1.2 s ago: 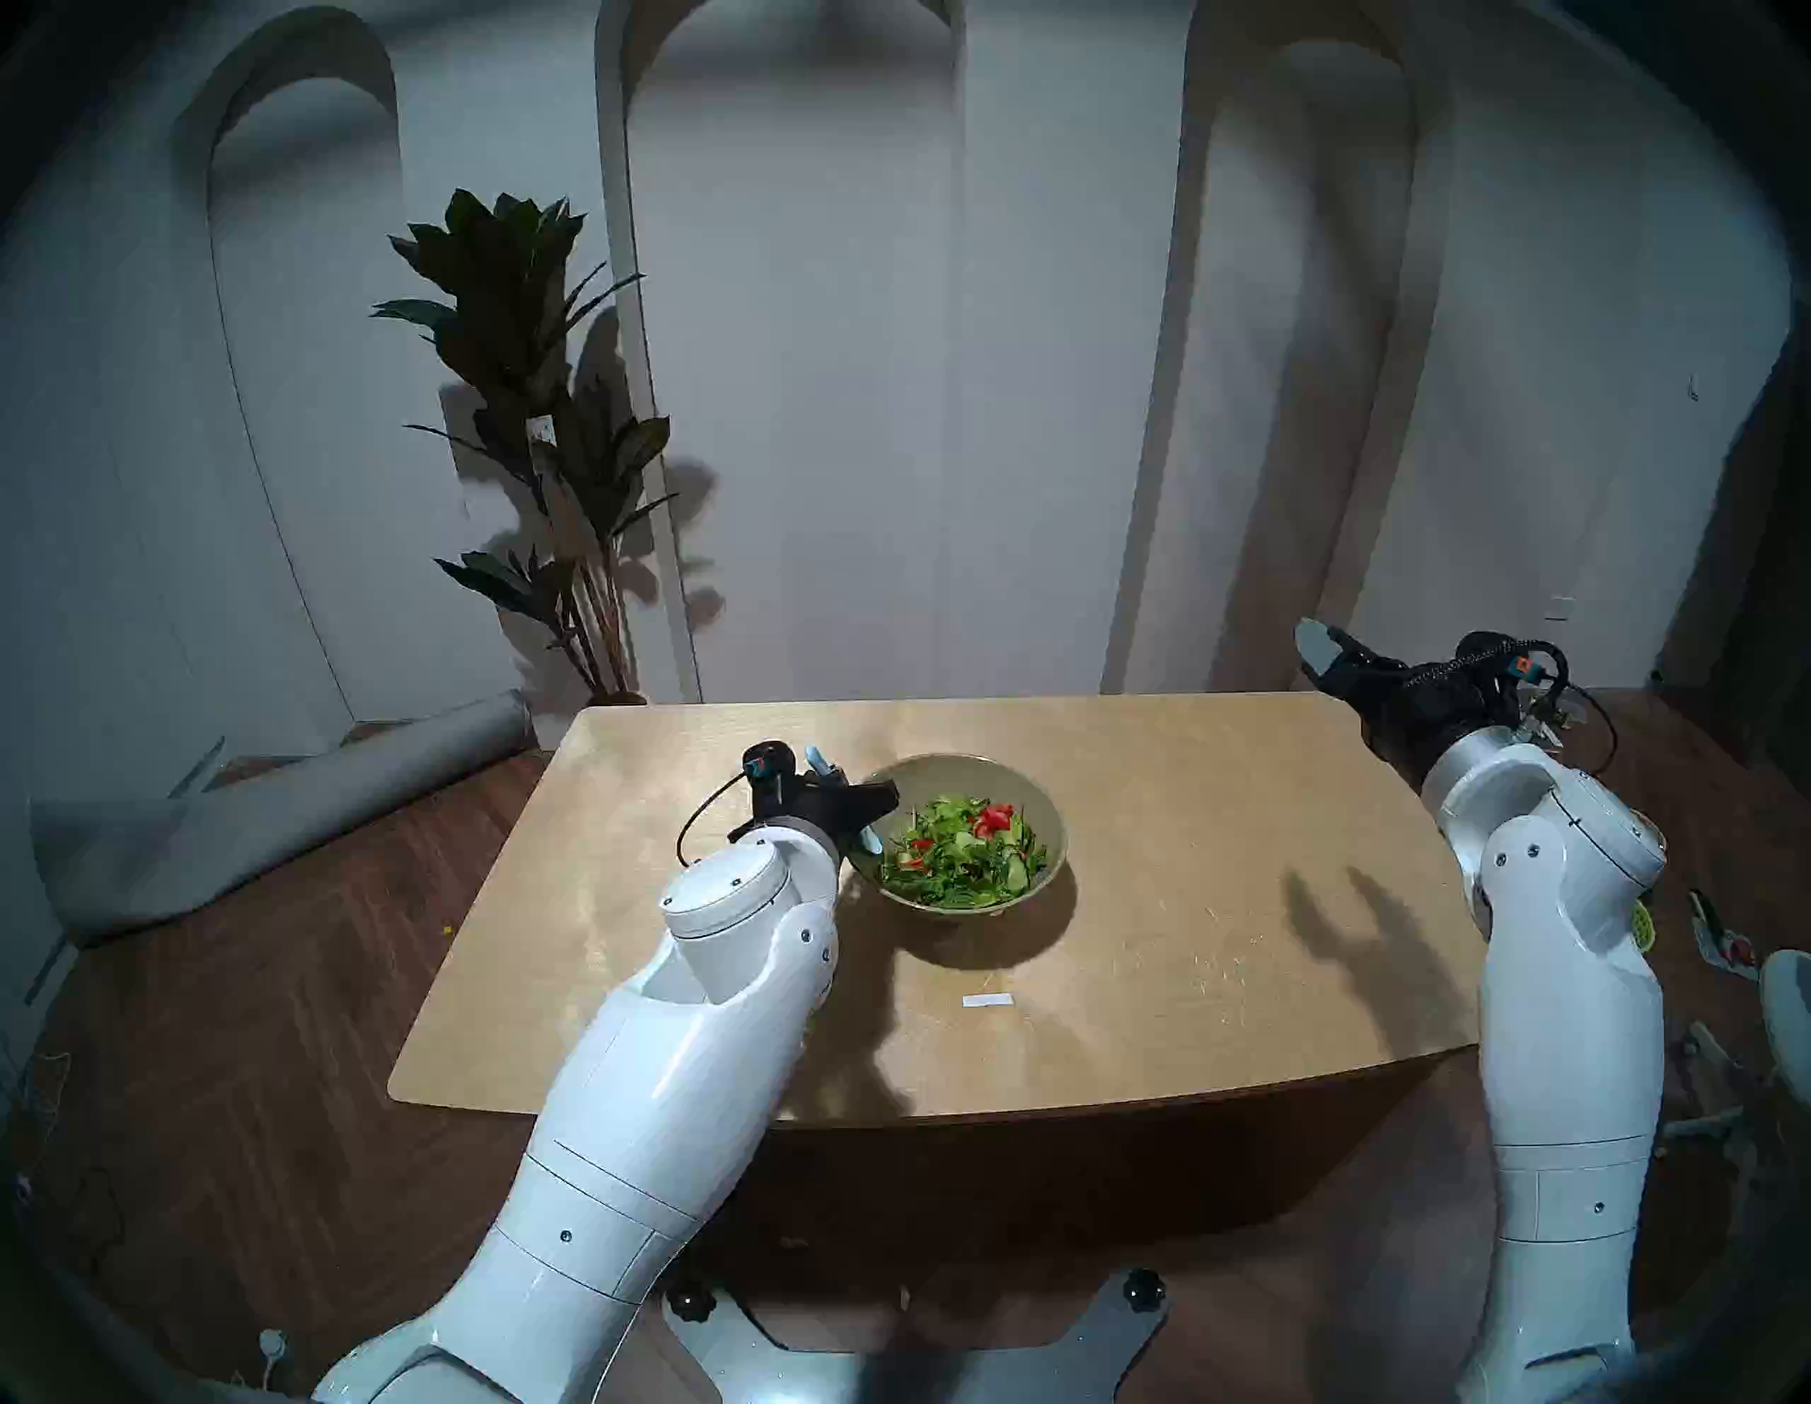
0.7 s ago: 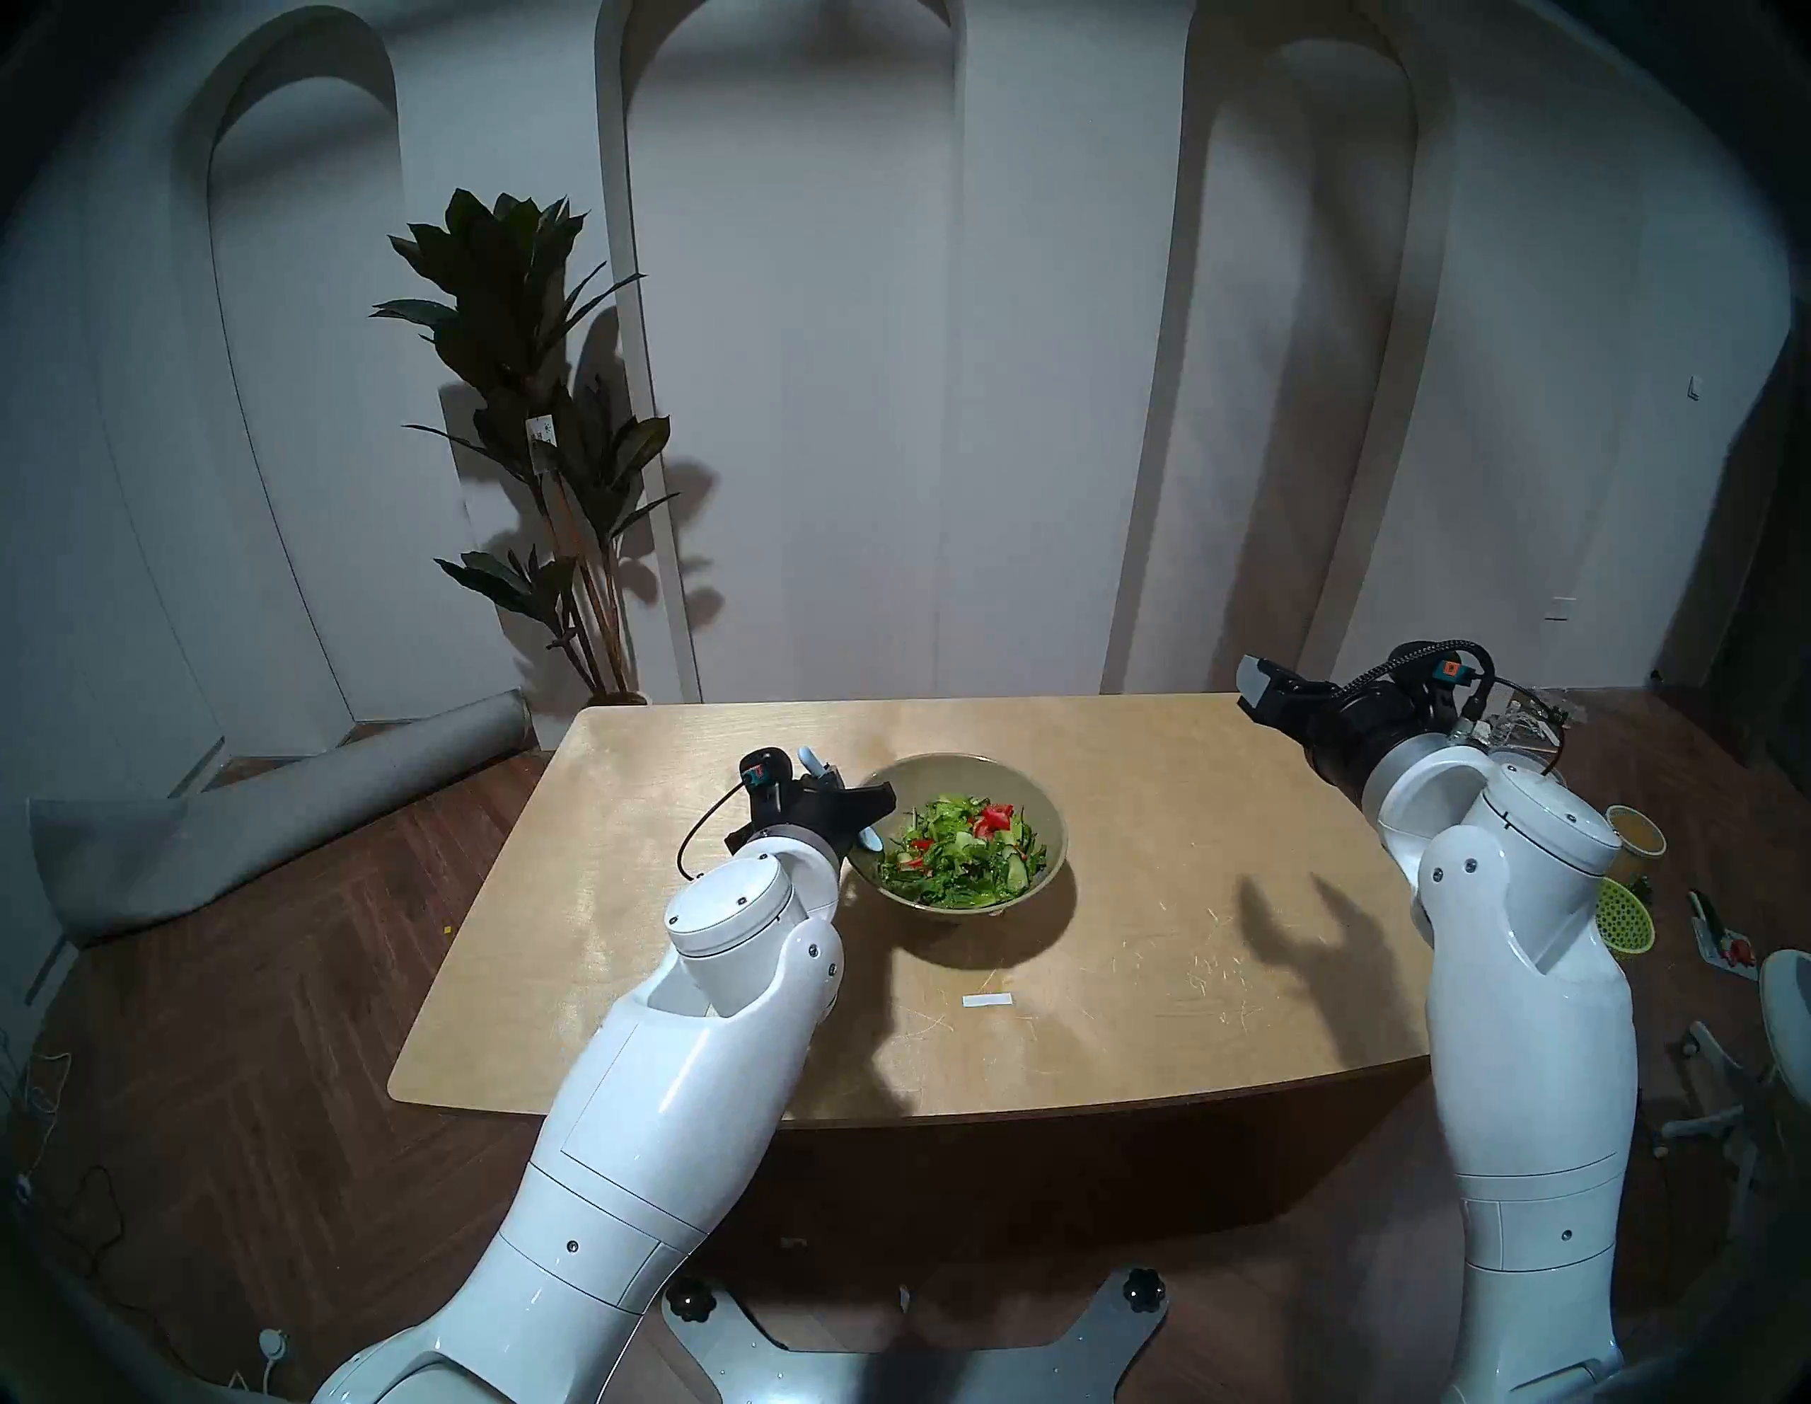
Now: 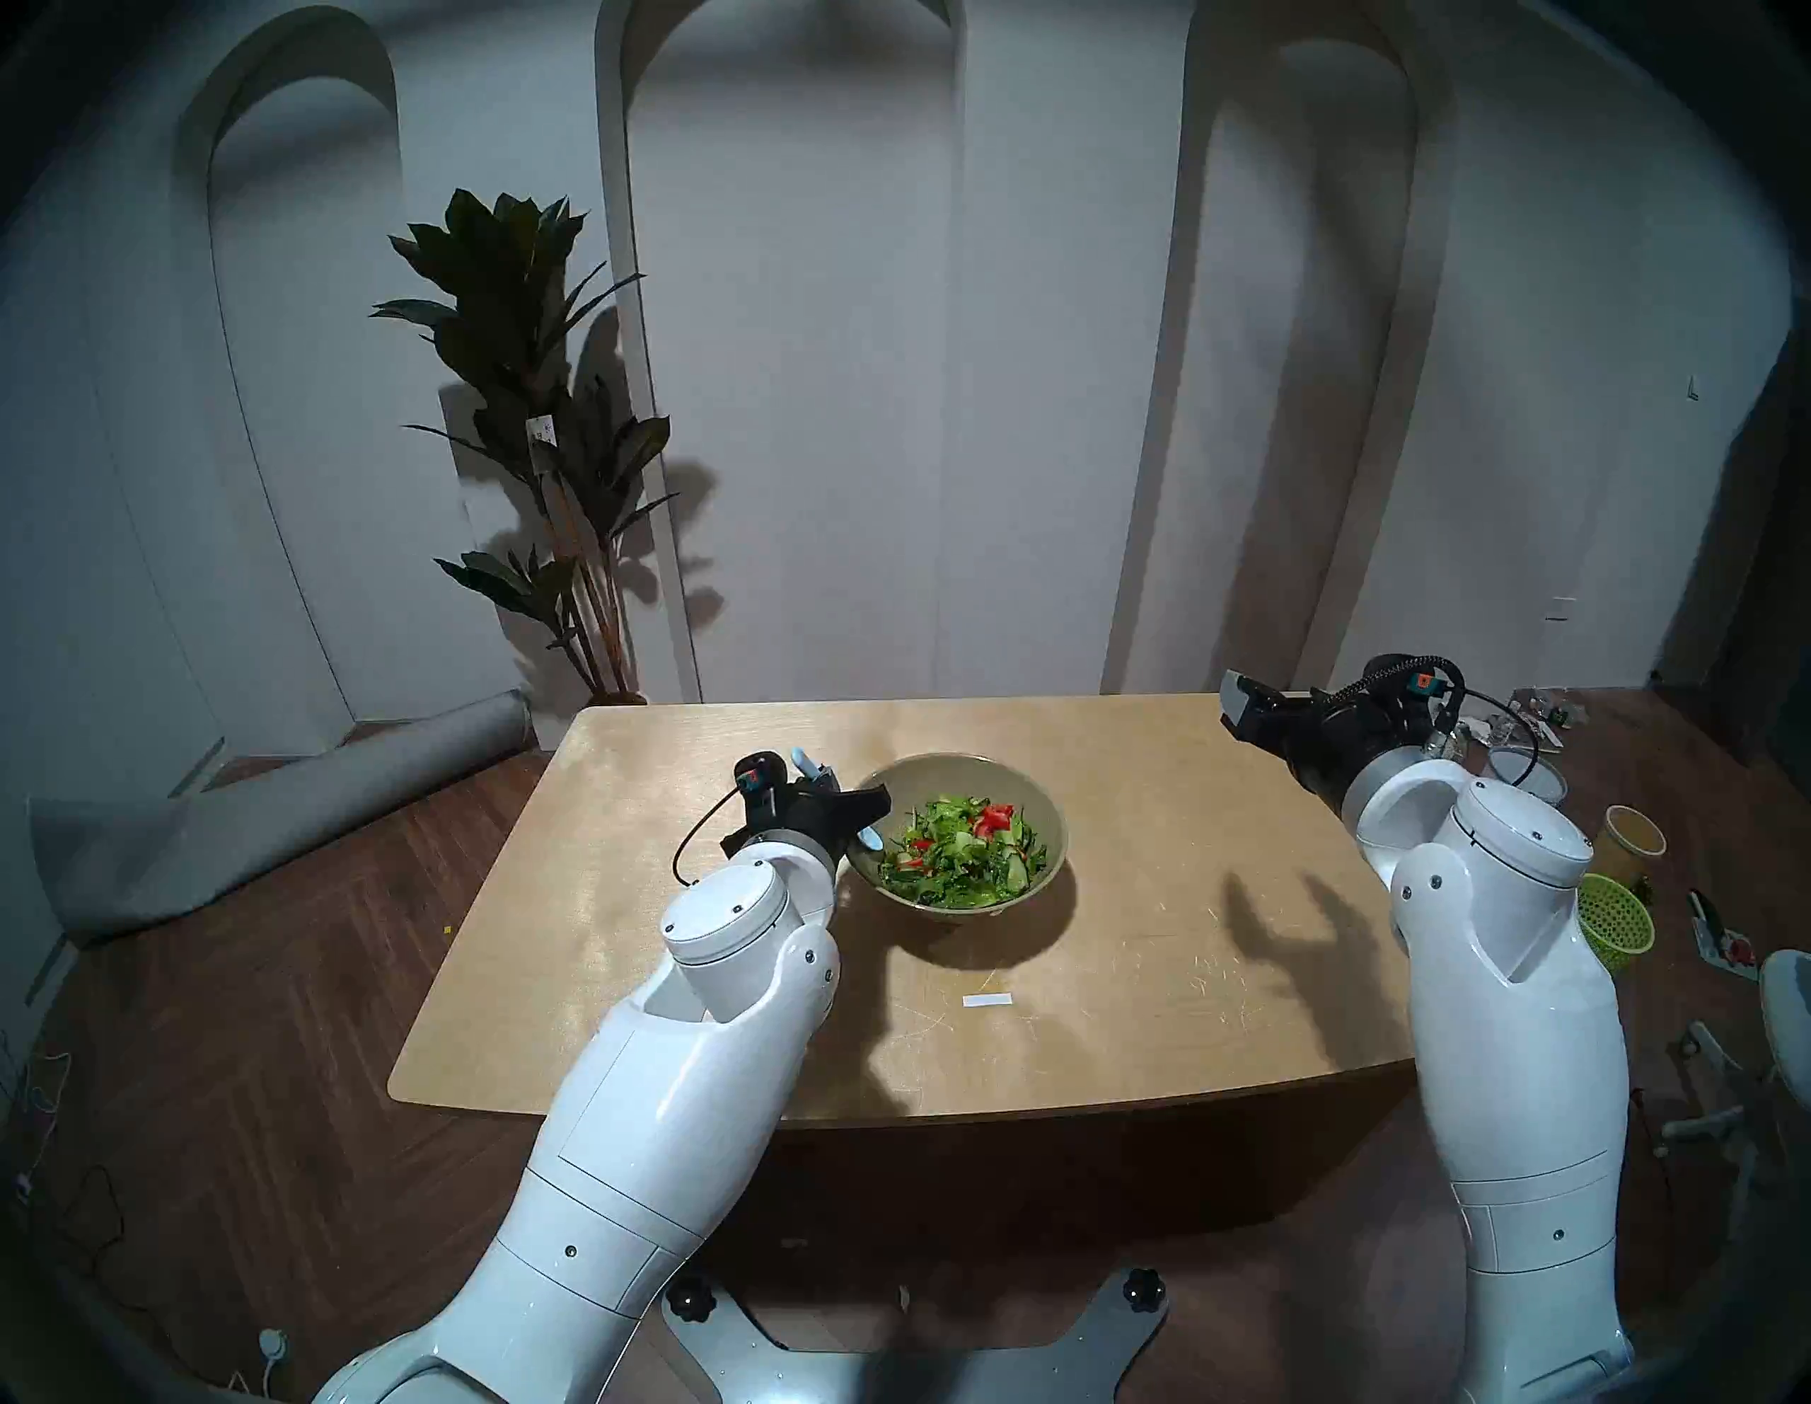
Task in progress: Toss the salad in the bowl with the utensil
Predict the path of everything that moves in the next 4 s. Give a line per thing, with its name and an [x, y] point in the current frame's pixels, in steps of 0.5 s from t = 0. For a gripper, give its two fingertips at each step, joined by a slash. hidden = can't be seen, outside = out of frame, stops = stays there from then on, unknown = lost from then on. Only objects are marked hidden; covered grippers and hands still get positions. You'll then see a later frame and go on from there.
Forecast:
light blue plastic fork: [840, 804] [840, 807] [853, 821] [870, 832] stops
robot's left gripper: [816, 773]/[819, 772] [817, 776]/[819, 776] [824, 791]/[827, 790] [804, 805]/[860, 788] [771, 792]/[851, 768] [752, 762]/[839, 748] [721, 787]/[807, 779] [717, 764]/[804, 753] [716, 755]/[803, 744]
robot's right gripper: [1296, 685]/[1218, 669] [1272, 710]/[1196, 698] [1282, 701]/[1206, 688] [1291, 700]/[1215, 686] [1292, 699]/[1217, 684] [1261, 693]/[1183, 688] [1255, 698]/[1186, 701] [1247, 674]/[1180, 680] [1249, 674]/[1180, 680]

